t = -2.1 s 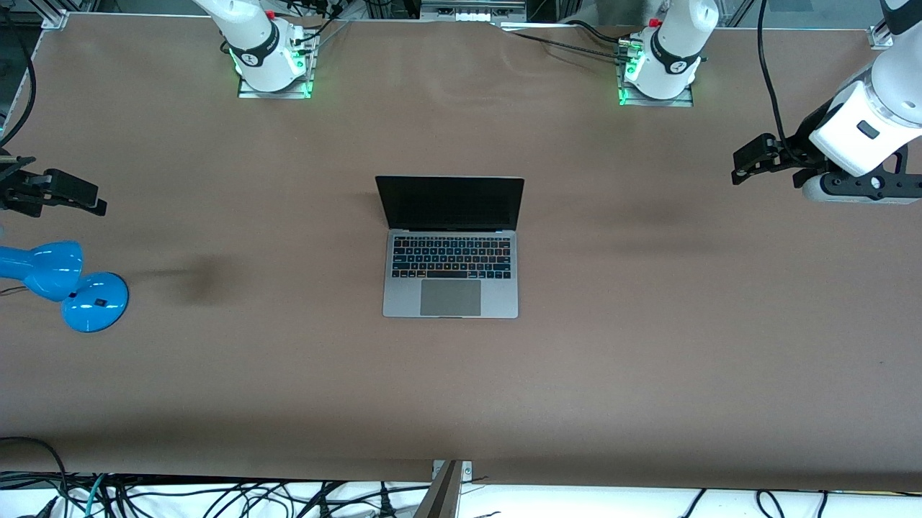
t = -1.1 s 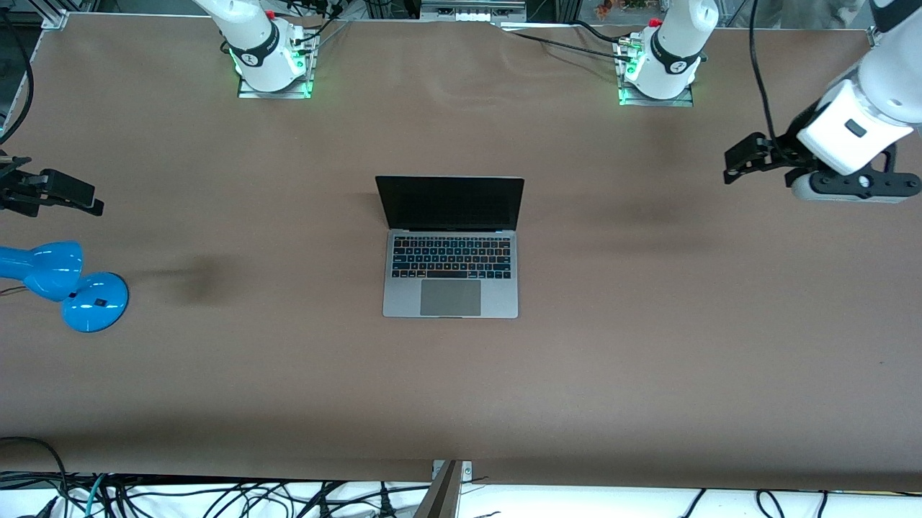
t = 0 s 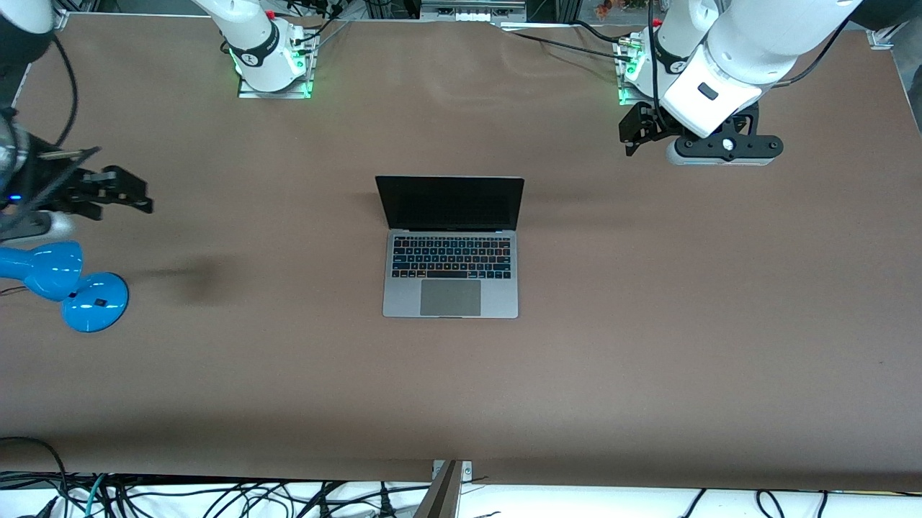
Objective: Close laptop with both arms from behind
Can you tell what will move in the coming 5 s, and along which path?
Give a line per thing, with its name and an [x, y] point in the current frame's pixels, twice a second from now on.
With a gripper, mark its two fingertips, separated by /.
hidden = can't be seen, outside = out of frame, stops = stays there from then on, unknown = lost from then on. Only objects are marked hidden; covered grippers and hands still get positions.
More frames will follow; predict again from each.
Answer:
grey laptop: [451, 246] [451, 246] [451, 246] [451, 246] [451, 246] [451, 247] [451, 248] [451, 253] [451, 261] [451, 269] [451, 272]
robot's left gripper: [629, 151]/[686, 151] [595, 147]/[649, 148] [562, 131]/[613, 131] [539, 129]/[588, 129] [524, 132]/[548, 132] [520, 144]/[521, 144] [509, 154]/[510, 154] [506, 171]/[506, 171] [503, 181]/[503, 181] [503, 199]/[503, 199] [500, 215]/[500, 215]
robot's right gripper: [104, 214]/[152, 208] [203, 202]/[228, 199] [280, 183]/[302, 181] [337, 172]/[348, 171] [367, 169]/[374, 168] [393, 165]/[399, 164] [407, 166]/[411, 166] [412, 183]/[416, 182] [410, 202]/[414, 202] [407, 215]/[411, 215] [406, 222]/[411, 222]

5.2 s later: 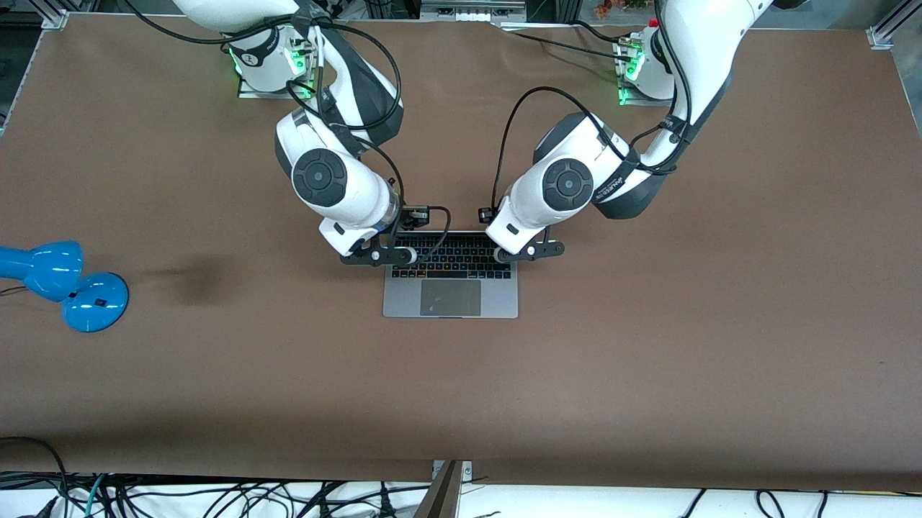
robot's left gripper: [500, 217]/[501, 217] [504, 227]/[504, 227] [503, 235]/[503, 235] [502, 242]/[502, 242] [499, 255]/[499, 255] [501, 262]/[502, 262] [504, 269]/[504, 269] stops
robot's right gripper: [405, 226]/[410, 226] [403, 235]/[408, 235] [403, 249]/[407, 249] [401, 263]/[405, 263] [397, 268]/[401, 268] [401, 277]/[405, 276] [403, 279]/[407, 278] stops

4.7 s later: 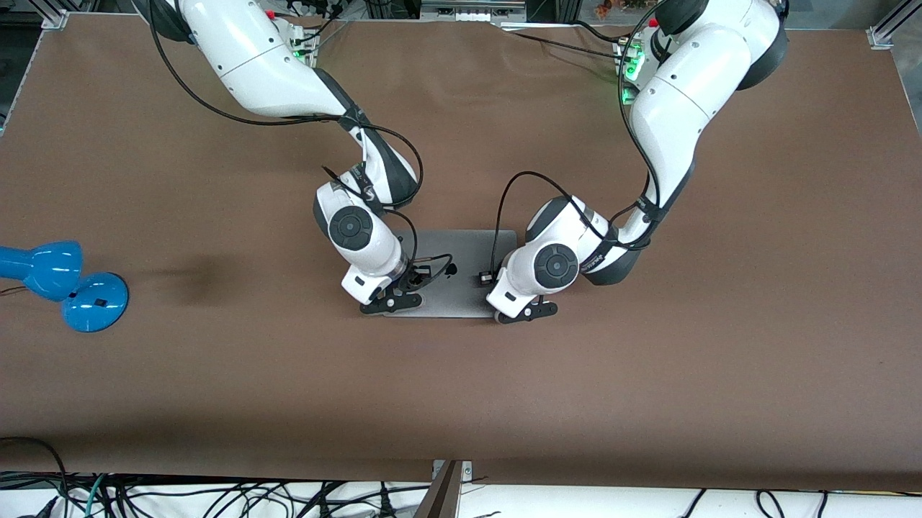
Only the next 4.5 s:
robot's left gripper: [500, 274]/[500, 274] [500, 276]/[501, 275] [508, 271]/[531, 268] [519, 239]/[564, 237] [581, 193]/[632, 194] [675, 154]/[730, 155] [762, 143]/[818, 145] [779, 137]/[841, 141] [746, 148]/[806, 152] [753, 157]/[815, 160]
robot's right gripper: [407, 289]/[412, 288] [385, 282]/[408, 280] [348, 268]/[391, 264] [274, 239]/[325, 239] [196, 217]/[251, 220] [118, 203]/[177, 202] [54, 200]/[115, 197] [37, 194]/[99, 191] [33, 186]/[94, 182] [34, 183]/[95, 179]

